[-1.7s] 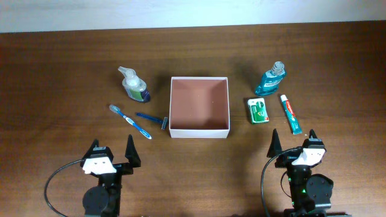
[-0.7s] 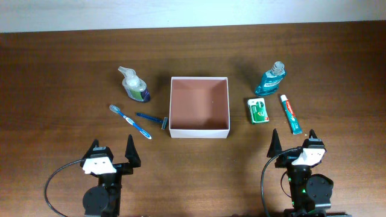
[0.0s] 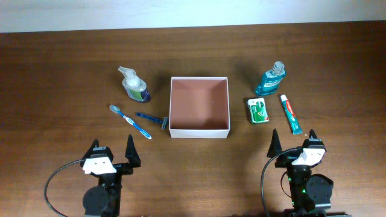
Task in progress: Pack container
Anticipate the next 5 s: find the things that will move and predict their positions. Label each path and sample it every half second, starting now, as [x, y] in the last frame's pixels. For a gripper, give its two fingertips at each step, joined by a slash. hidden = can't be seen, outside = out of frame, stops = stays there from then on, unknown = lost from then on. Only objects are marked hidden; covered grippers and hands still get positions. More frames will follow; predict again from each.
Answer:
robot's right gripper: [276, 130]/[307, 131] [276, 130]/[307, 131] [276, 130]/[307, 131] [276, 130]/[307, 131] [276, 130]/[307, 132] [292, 105]/[326, 110] [287, 63]/[322, 69] [276, 76]/[303, 74] [270, 70]/[299, 66] [267, 61]/[294, 58] [267, 64]/[286, 63]

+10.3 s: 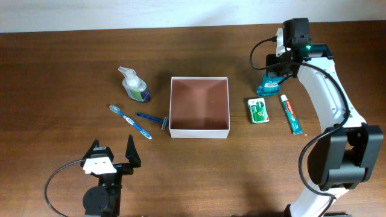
teal mouthwash bottle: [270, 81] [274, 81] [263, 72] [248, 69] [233, 72] [221, 72] [207, 76] [213, 78] [214, 80] [212, 81] [215, 80]
robot's right gripper: [272, 69]/[279, 69] [273, 70]/[279, 70] [262, 56]/[268, 55] [248, 49]/[254, 48] [226, 56]/[231, 55] [222, 54]/[227, 54] [207, 59]/[212, 58] [209, 62]/[214, 62] [209, 64]/[214, 64] stops

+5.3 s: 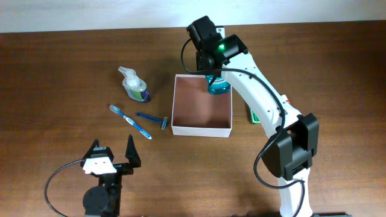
robot's right gripper: [212, 64]/[217, 63] [213, 64]/[217, 63] [212, 65]/[217, 65] [209, 65]/[223, 64] [210, 50]/[230, 50] [227, 27]/[252, 29] [249, 46]/[274, 48] [268, 75]/[268, 75] [252, 89]/[252, 89] [246, 85]/[246, 85] [240, 82]/[240, 82]

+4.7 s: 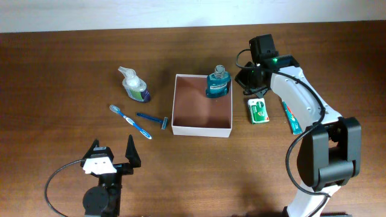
robot's right gripper: [244, 85]/[244, 85] [237, 82]/[237, 82] [234, 84]/[234, 84] [234, 83]/[234, 83] [233, 81]/[233, 81] [235, 82]/[235, 82] [237, 87]/[237, 87] [234, 87]/[234, 87] [232, 86]/[232, 86] [231, 85]/[231, 85] [229, 83]/[231, 84]

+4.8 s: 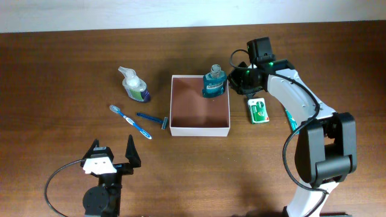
robot's right gripper: [230, 84]/[230, 84] [235, 76]/[243, 85] [266, 65]/[277, 88] [289, 65]/[297, 89] [289, 65]/[297, 89] [289, 65]/[297, 89] [289, 63]/[298, 87] [273, 96]/[293, 98] [291, 102]/[303, 101] [276, 93]/[288, 88] [276, 106]/[289, 102]

